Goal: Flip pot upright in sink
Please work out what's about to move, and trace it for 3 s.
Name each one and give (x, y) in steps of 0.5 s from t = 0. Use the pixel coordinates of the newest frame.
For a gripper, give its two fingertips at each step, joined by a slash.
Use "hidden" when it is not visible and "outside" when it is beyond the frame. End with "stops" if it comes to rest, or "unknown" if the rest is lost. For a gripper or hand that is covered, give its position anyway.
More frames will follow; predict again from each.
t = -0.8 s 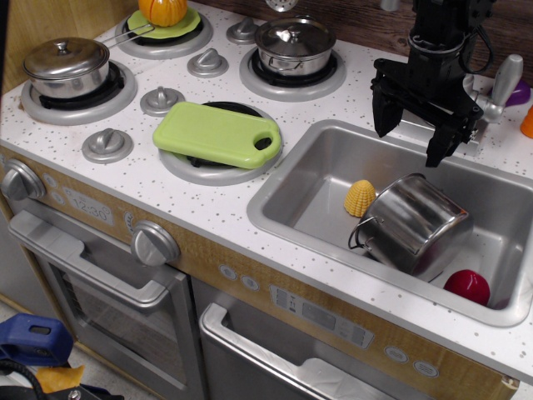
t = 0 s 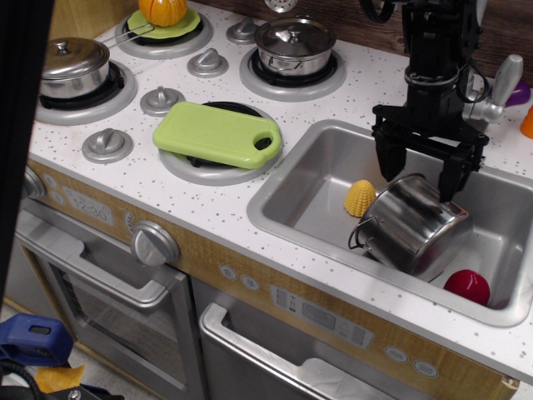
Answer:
steel pot: (413, 227) (420, 230) (426, 233) (422, 240) (412, 242) (392, 234) (380, 229)
red toy fruit: (467, 289) (467, 289) (467, 289) (466, 298) (465, 304) stops
black gripper: (389, 180)/(445, 202) (390, 195)/(444, 207) (398, 198)/(447, 202) (432, 213)/(465, 221) (447, 224)/(468, 235) (431, 229)/(446, 241) (419, 228)/(434, 240)

